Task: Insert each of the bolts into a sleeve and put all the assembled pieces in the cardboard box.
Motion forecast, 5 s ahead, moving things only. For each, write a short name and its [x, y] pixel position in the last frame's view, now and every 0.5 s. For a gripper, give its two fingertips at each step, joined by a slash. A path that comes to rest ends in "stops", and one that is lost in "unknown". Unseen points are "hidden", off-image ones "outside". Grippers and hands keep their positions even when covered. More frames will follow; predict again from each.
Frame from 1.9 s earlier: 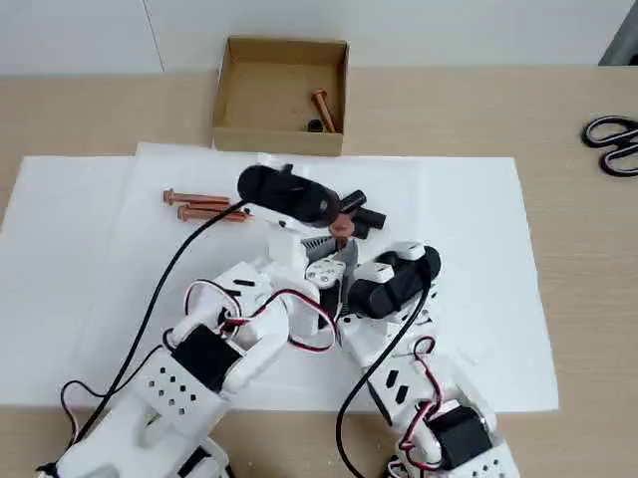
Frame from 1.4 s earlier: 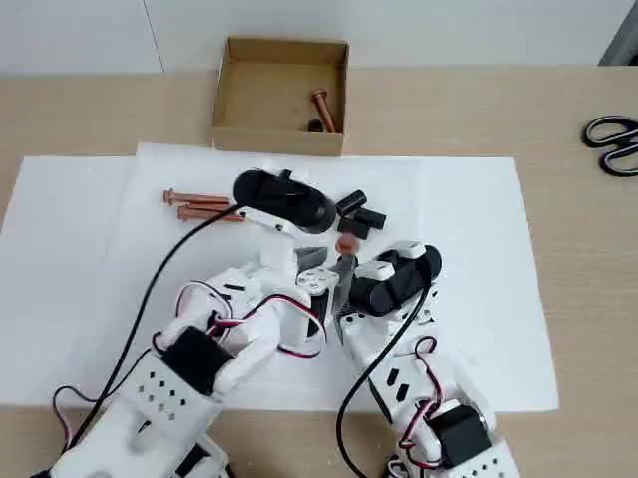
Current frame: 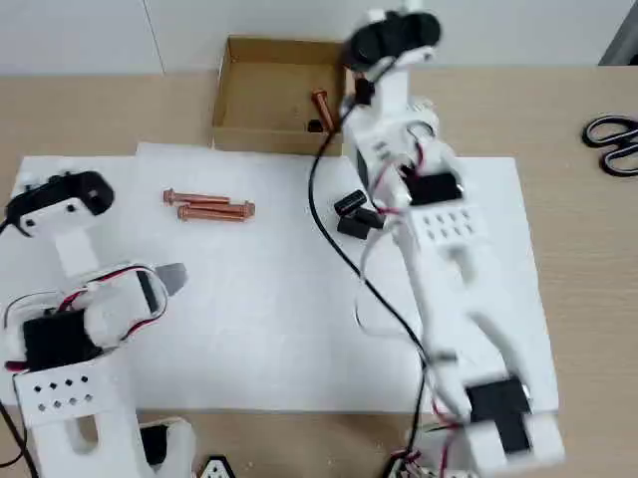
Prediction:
copper bolt: [361, 98] [325, 103] [311, 109] [302, 116] stops
black sleeve: [363, 100] hidden hidden [310, 123] [310, 123] [310, 123] hidden hidden [310, 123] stops
right gripper: [352, 104]/[372, 99] [317, 109]/[334, 105] [310, 109]/[334, 104] [311, 106]/[343, 100] [333, 132]/[364, 127] [361, 165]/[387, 161] [337, 216]/[367, 205] [335, 223]/[366, 207] [327, 234]/[357, 211] [333, 236]/[360, 214] [332, 242]/[358, 221]

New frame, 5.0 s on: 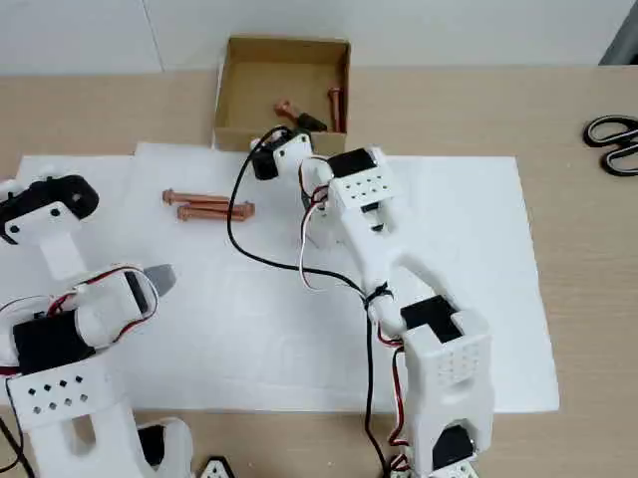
copper bolt: [210, 214] [210, 214] [210, 214] [210, 214] [210, 214] [210, 214] [210, 214] [210, 214] [206, 218] [187, 241] [178, 260]
copper bolt: [222, 208] [222, 208] [221, 209] [221, 209] [221, 209] [221, 209] [221, 209] [221, 209] [221, 211] [219, 228] [209, 259]
black sleeve: hidden hidden [345, 249] [347, 228] [356, 222] [356, 228] [356, 228] [356, 228] [356, 228] [356, 230] [358, 235]
left gripper: [167, 267]/[175, 270] [167, 267]/[175, 270] [167, 267]/[175, 270] [129, 255]/[146, 255] [110, 211]/[154, 204] [141, 168]/[177, 155] [149, 185]/[174, 175] [156, 203]/[173, 193] [159, 217]/[179, 204] [164, 219]/[180, 202] [175, 199]/[185, 193]
right gripper: [332, 242]/[358, 221] [335, 248]/[353, 234] [336, 251]/[352, 241] [337, 233]/[354, 222] [345, 228]/[363, 217] [346, 234]/[363, 223] stops

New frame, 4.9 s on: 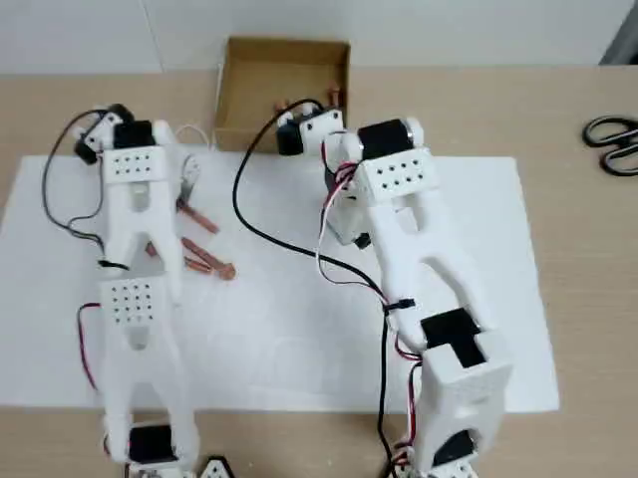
copper bolt: [191, 213] [207, 155] [219, 150] [246, 187] [288, 174] [315, 186] [343, 197] [353, 203] [356, 210] [359, 218] [357, 229]
black sleeve: [358, 235] hidden hidden hidden [411, 237] hidden hidden hidden hidden hidden hidden
left gripper: [170, 212]/[180, 205] [194, 149]/[205, 143] [208, 132]/[223, 127] [235, 158]/[255, 153] [271, 145]/[293, 141] [301, 158]/[324, 156] [331, 172]/[355, 171] [342, 179]/[366, 179] [347, 186]/[371, 187] [349, 195]/[374, 198] [348, 208]/[371, 211]
right gripper: [348, 241]/[365, 230] [349, 227]/[367, 216] [369, 213]/[388, 203] [392, 235]/[416, 227] [390, 242]/[417, 238] [371, 255]/[396, 249] [352, 267]/[374, 260] stops

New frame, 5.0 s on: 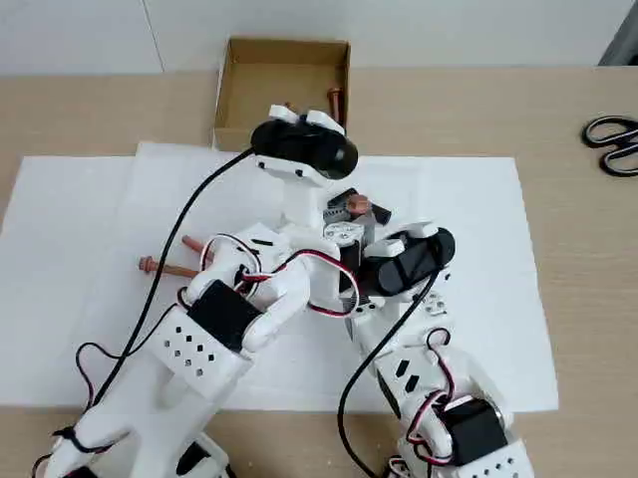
copper bolt: [357, 229] [362, 251] [361, 259] [361, 267] [377, 166] [360, 148] [342, 130] [325, 113] [325, 120] stops
black sleeve: hidden hidden hidden [363, 276] [379, 173] hidden hidden hidden [324, 114] stops
left gripper: [348, 208]/[371, 211] [350, 237]/[373, 243] [327, 225]/[343, 229] [304, 214]/[313, 214] [220, 210]/[228, 212] [211, 210]/[219, 212] [202, 210]/[210, 213] [192, 210]/[200, 213] [195, 218]/[202, 221] stops
right gripper: [348, 269]/[370, 262] [350, 270]/[372, 263] [349, 271]/[372, 264] [349, 272]/[372, 266] [366, 179]/[389, 172] [347, 160]/[371, 153] [328, 140]/[354, 133] [309, 121]/[336, 114] [327, 127]/[359, 120] [355, 157]/[387, 151] [379, 196]/[408, 188]

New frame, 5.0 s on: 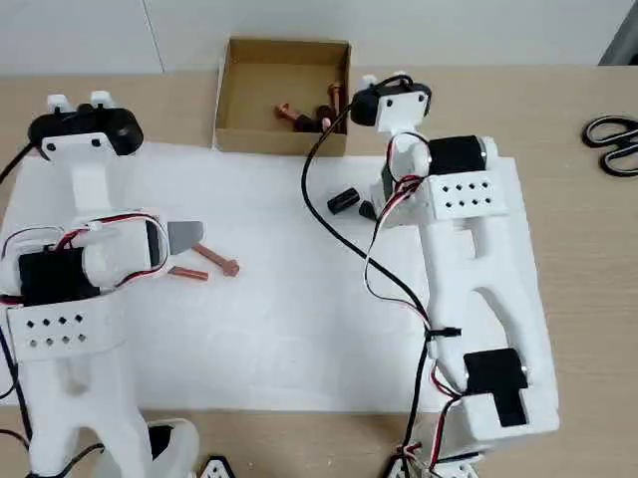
copper bolt: [173, 270] [173, 270] [173, 270] [173, 270] [173, 270] [173, 270] [173, 270] [173, 270] [173, 270] [174, 275] [176, 286]
black sleeve: [375, 212] hidden hidden [397, 209] [395, 220] [394, 229] stops
left gripper: [195, 223]/[202, 226] [195, 225]/[202, 228] [195, 226]/[203, 229] [195, 226]/[203, 229] [174, 246]/[210, 240] [153, 265]/[210, 237] [148, 278]/[196, 233] [156, 295]/[189, 252] [148, 291]/[173, 255] [148, 290]/[164, 267] [157, 285]/[166, 275]
right gripper: [379, 196]/[408, 188] [363, 221]/[390, 204] [366, 225]/[387, 210] [380, 216]/[399, 206] [385, 223]/[403, 215] [384, 231]/[402, 223] stops

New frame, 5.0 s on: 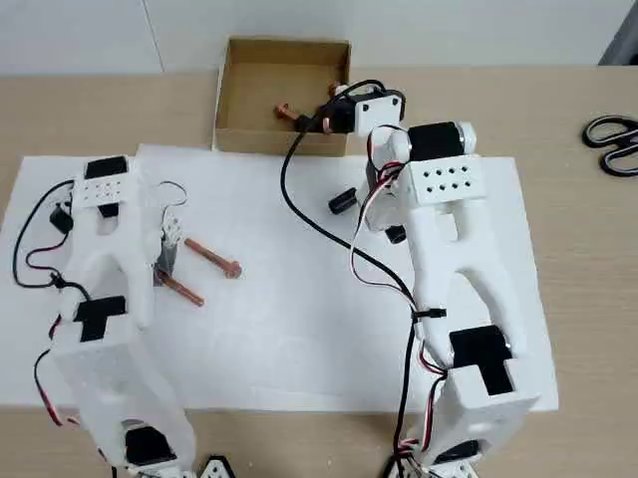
copper bolt: [176, 286] [176, 253] [184, 253] [184, 252] [183, 253] [186, 254] [190, 253] [191, 253] [212, 242] [217, 238] [225, 235]
left gripper: [157, 285]/[166, 275] [153, 237]/[167, 231] [165, 233]/[179, 227] [167, 234]/[182, 228] [170, 243]/[187, 238] [172, 248]/[192, 243] [175, 248]/[190, 244] [180, 247]/[193, 243] [199, 237]/[212, 233] [202, 236]/[217, 230] [207, 227]/[224, 223]

